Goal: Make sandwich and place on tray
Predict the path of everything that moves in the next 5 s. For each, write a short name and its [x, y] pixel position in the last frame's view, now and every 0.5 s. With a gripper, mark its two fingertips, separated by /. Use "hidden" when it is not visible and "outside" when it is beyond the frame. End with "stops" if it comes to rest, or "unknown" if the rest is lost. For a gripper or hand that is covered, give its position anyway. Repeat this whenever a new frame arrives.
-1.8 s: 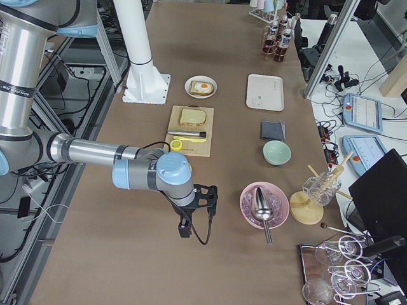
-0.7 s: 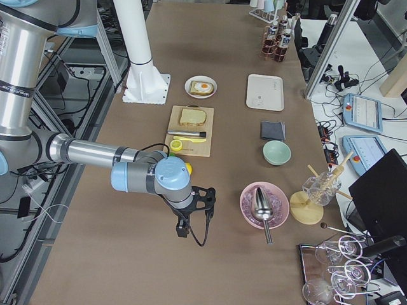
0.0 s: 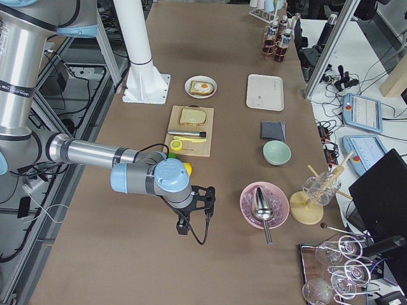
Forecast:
robot's right gripper: [190, 205]/[187, 229] [190, 199]/[187, 223] [191, 189]/[189, 212] [194, 175]/[192, 197] [202, 156]/[199, 175] [203, 132]/[200, 148] [199, 115]/[196, 129] [198, 109]/[196, 121] [195, 114]/[193, 122] [194, 117]/[192, 126] [193, 119]/[192, 126]

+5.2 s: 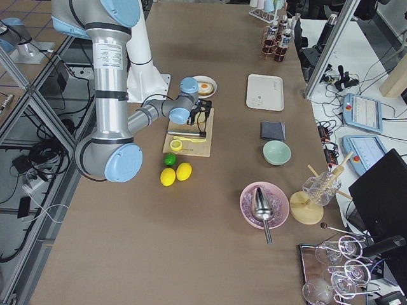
top bread slice: [193, 117] [193, 116] [195, 110] [197, 99] [198, 90] [197, 85] [199, 84] stops
robot's right gripper: [193, 121]/[192, 124] [192, 122]/[192, 122] [194, 115]/[194, 115] [197, 103]/[197, 103] [197, 88]/[197, 88] [196, 82]/[195, 83] [201, 82]/[201, 82] [202, 84]/[202, 84] [201, 84]/[201, 84] [199, 84]/[199, 85] [201, 84]/[200, 88]

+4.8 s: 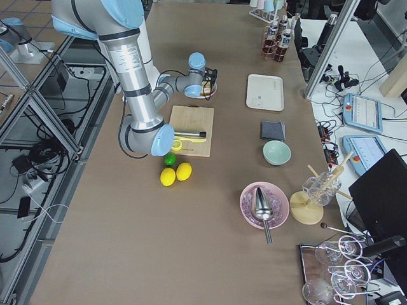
robot's left gripper: outside outside outside outside/[221, 0] outside/[220, 3] [220, 1]/[219, 5] [221, 0]/[219, 5] outside/[217, 4] [221, 5]/[219, 9] [219, 29]/[217, 33] [208, 56]/[207, 60]
robot's right gripper: [200, 85]/[199, 86] [202, 82]/[199, 90] [208, 86]/[204, 100] [211, 105]/[207, 119] [209, 132]/[207, 149] [200, 170]/[199, 189] [194, 199]/[195, 221] [193, 208]/[194, 231] [191, 209]/[192, 232] [189, 210]/[189, 233] [186, 211]/[186, 234]

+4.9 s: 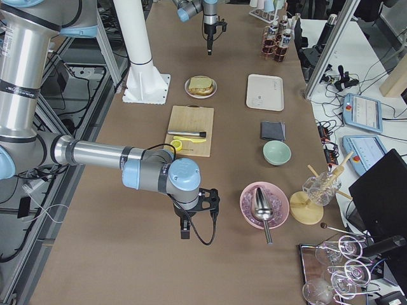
top bread slice: [201, 83] [201, 83] [201, 83] [201, 83] [201, 83] [200, 84] [199, 84] [203, 82] [208, 79] [231, 79] [254, 79]
round white plate: [201, 87] [201, 87] [201, 87] [201, 87] [201, 87] [200, 87] [200, 88] [204, 86] [210, 83] [232, 82] [255, 82]
bottom bread slice: [201, 88] [201, 88] [201, 88] [201, 88] [201, 88] [200, 89] [200, 89] [204, 87] [210, 84] [232, 84] [255, 84]
robot's left gripper: [210, 52]/[209, 56] [201, 67]/[200, 71] [201, 73]/[200, 77] [201, 76]/[201, 79] [201, 77]/[200, 80] [200, 78]/[199, 80] [200, 79]/[200, 79] [202, 78]/[202, 78] [209, 74]/[209, 74] [232, 71]/[232, 71] [252, 72]/[252, 72]

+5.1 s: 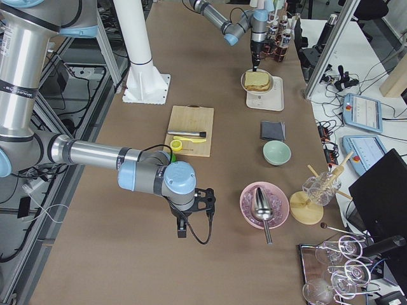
top bread slice: [257, 79] [260, 81] [264, 84] [265, 86] stops
round white plate: [258, 82] [261, 85] [264, 87] [265, 89] stops
bottom bread slice: [258, 84] [261, 86] [264, 89] [265, 90] stops
robot's left gripper: [253, 73]/[253, 73] [258, 77]/[258, 77] [261, 78]/[261, 78] [261, 79]/[261, 79] [261, 80]/[262, 80] [262, 78]/[263, 81] [256, 66]/[258, 70] [240, 39]/[239, 45] [226, 15]/[222, 21] [220, 1]/[216, 8] outside/[214, 2]
robot's right gripper: [183, 208]/[183, 232] [184, 208]/[184, 231] [185, 208]/[185, 231] [187, 207]/[187, 230] [189, 206]/[189, 230] [189, 206]/[189, 229] [191, 206]/[191, 229] [196, 206]/[197, 229] [197, 206]/[198, 229] [197, 207]/[198, 230] [199, 205]/[201, 228]

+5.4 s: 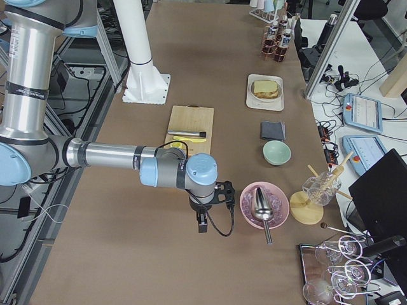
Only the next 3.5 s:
robot's left gripper: outside/[212, 0] outside outside stops

